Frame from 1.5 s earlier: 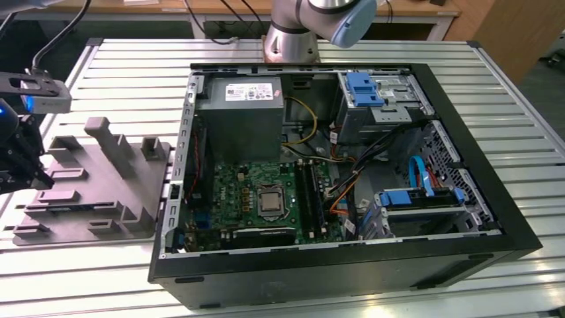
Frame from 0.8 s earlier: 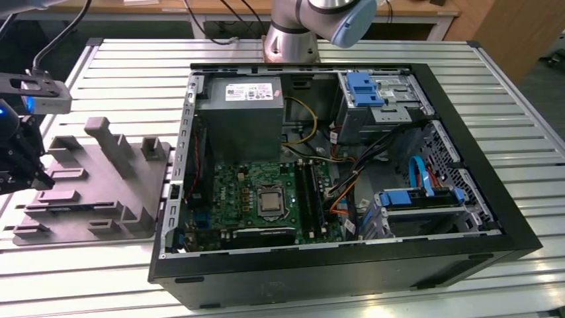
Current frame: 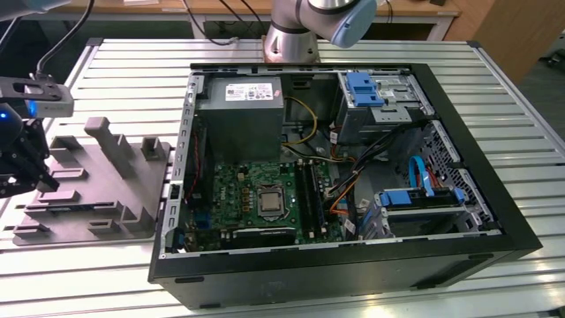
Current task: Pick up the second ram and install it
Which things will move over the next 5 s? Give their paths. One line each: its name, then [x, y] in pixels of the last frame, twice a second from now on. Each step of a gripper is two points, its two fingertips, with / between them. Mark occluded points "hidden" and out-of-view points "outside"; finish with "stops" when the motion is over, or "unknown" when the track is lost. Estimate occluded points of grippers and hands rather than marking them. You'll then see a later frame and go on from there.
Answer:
gripper: [55, 194]/[55, 195] [56, 195]/[56, 196] [56, 196]/[56, 196] [58, 197]/[58, 197] [60, 199]/[60, 199] [62, 200]/[62, 200] [64, 202]/[64, 203] [66, 204]/[66, 204] [67, 205]/[67, 205] stops

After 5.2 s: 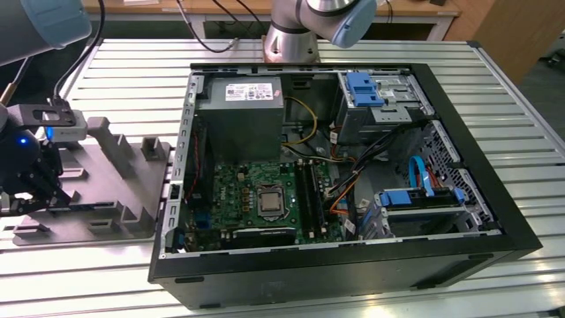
gripper: [67, 208]/[67, 208] [69, 204]/[66, 212] [70, 201]/[64, 215] [70, 201]/[65, 216] [70, 202]/[66, 217] stops

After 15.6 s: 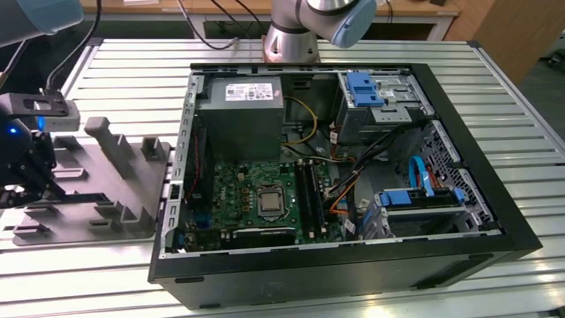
RAM stick: [62, 200] [57, 194] [51, 188] [43, 180] [34, 172] [26, 164] [19, 157] [12, 150] [5, 143] [0, 138] [0, 138]
gripper: [62, 202]/[61, 203] [55, 197]/[55, 198] [47, 191]/[47, 191] [38, 183]/[38, 184] [29, 176]/[28, 176] [20, 169]/[20, 169] [12, 162]/[11, 163] [2, 154]/[2, 155] outside outside outside

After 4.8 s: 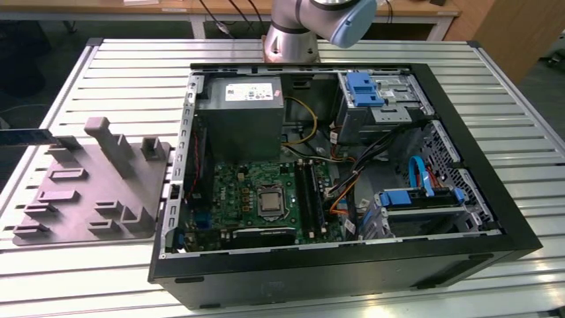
RAM stick: [0, 138] [1, 138] [7, 138] [16, 138] [22, 138] [28, 137] [34, 137] [42, 137] [55, 137] [72, 137] [74, 136]
gripper: outside outside [2, 141]/[1, 142] [12, 141]/[11, 142] [13, 141]/[13, 142] [15, 141]/[14, 142] [24, 140]/[23, 141] [38, 140]/[37, 141] [53, 140]/[52, 141] [68, 140]/[68, 141] [72, 139]/[71, 140]

